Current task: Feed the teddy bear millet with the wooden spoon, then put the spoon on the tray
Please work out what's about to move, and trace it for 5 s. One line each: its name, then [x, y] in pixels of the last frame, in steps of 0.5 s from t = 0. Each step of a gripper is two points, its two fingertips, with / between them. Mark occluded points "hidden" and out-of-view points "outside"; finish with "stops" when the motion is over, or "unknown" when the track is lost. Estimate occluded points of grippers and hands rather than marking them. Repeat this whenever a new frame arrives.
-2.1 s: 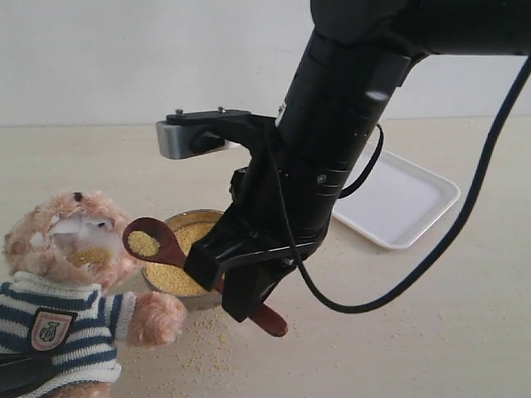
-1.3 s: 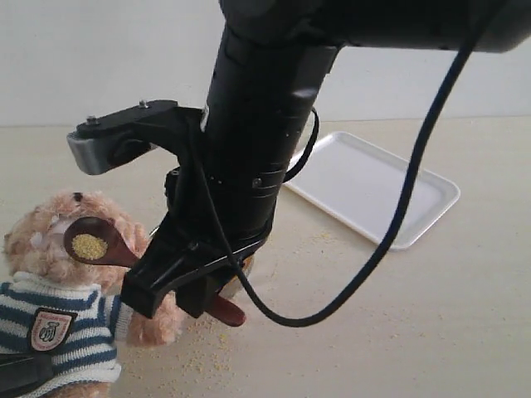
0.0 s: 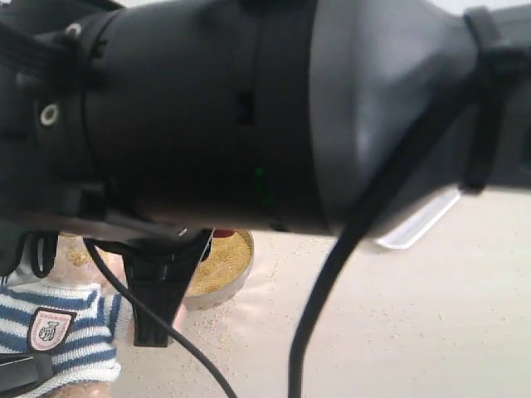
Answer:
dark red wooden spoon: [146, 222] hidden [166, 205] [254, 175] [268, 209] [255, 220] [249, 226] [247, 234] [246, 247] [245, 251] [245, 265]
robot's right gripper: [187, 241]/[190, 222] [193, 250]/[195, 230] [209, 230]/[214, 211] [288, 204]/[296, 190] [302, 238]/[307, 224] [289, 228]/[289, 214] [286, 232]/[285, 218] [287, 241]/[286, 227] [284, 260]/[284, 246] [281, 268]/[283, 254] [277, 286]/[280, 272]

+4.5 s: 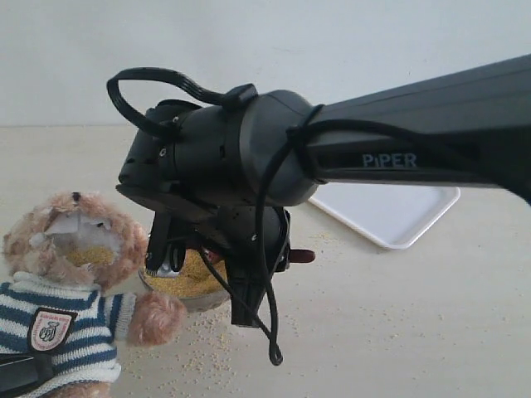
dark red wooden spoon: [245, 251] [245, 265] [254, 250] [227, 237] [240, 225] [207, 245] [153, 272] [142, 267] [142, 253] [140, 237] [139, 230]
robot's right gripper: [281, 268]/[283, 254] [277, 286]/[280, 272] [286, 273]/[291, 260] [249, 266]/[259, 258] [249, 248]/[260, 242] [234, 259]/[244, 250] [175, 321]/[188, 305] [193, 310]/[205, 294] [173, 298]/[185, 283] [185, 272]/[192, 254] [175, 247]/[179, 228]

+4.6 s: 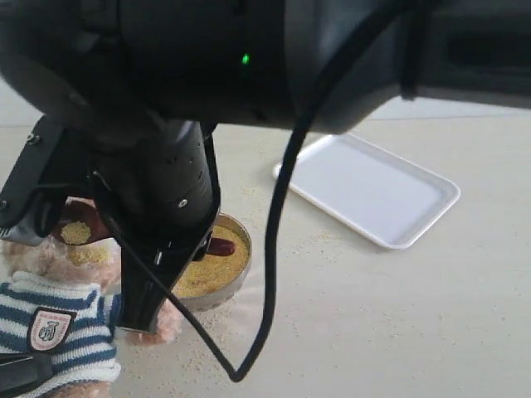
dark red wooden spoon: [139, 234] [138, 229] [137, 224] [137, 221] hidden hidden hidden hidden [368, 150] [369, 166] [370, 177]
robot's right gripper: [187, 257]/[191, 238] [174, 246]/[178, 227] [179, 227]/[182, 208] [185, 243]/[188, 224] [176, 244]/[180, 225] [176, 213]/[181, 194] [228, 220]/[235, 201] [318, 220]/[331, 208] [395, 181]/[409, 177] [378, 199]/[389, 196] [373, 208]/[383, 206]

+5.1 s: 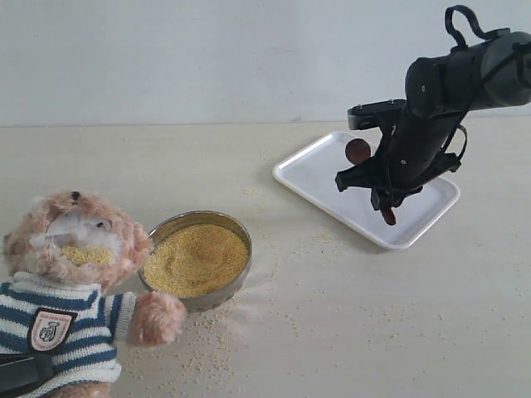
dark red wooden spoon: [370, 179] [368, 184] [367, 188] stops
robot's right gripper: [374, 206]/[385, 204] [371, 216]/[381, 214] [366, 213]/[382, 210] [363, 203]/[386, 200] [384, 170]/[412, 168] [428, 185]/[430, 185] [458, 227]/[460, 227] [473, 213]/[475, 213] outside outside outside

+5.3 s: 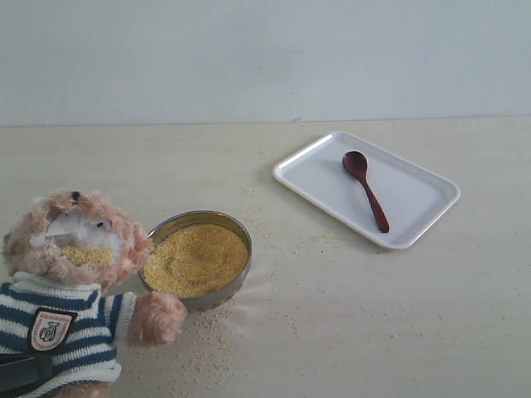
teddy bear in striped sweater: [73, 308] [73, 308] [73, 308] [73, 308] [65, 292] [58, 276] [50, 260] [51, 275] [46, 279] [49, 278] [58, 278]
metal bowl of millet: [194, 260] [194, 260] [194, 260] [194, 260] [194, 260] [194, 260] [194, 260] [194, 260] [194, 260] [200, 260] [209, 259]
robot's left gripper: [40, 378]/[58, 366] [40, 378]/[58, 366] [40, 378]/[58, 366] [40, 378]/[58, 366] [41, 336]/[55, 317] [10, 263]/[26, 247] [22, 290]/[39, 276] [31, 301]/[47, 287] [24, 297]/[41, 285] [10, 296]/[27, 284] [62, 305]/[70, 290]

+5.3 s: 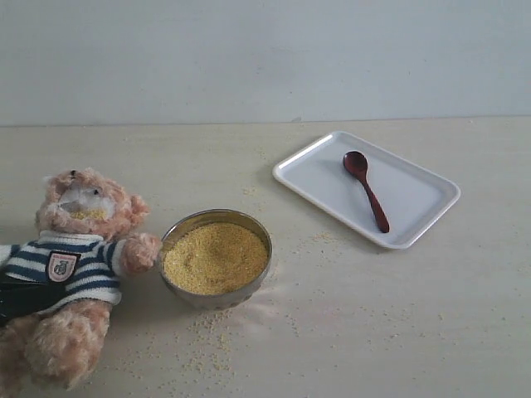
teddy bear in striped sweater: [64, 278] [58, 274] [65, 273] [74, 272] stops
robot's left gripper: [63, 308]/[71, 293] [54, 306]/[62, 290] [45, 307]/[61, 271] outside/[4, 215] outside outside outside outside outside outside outside

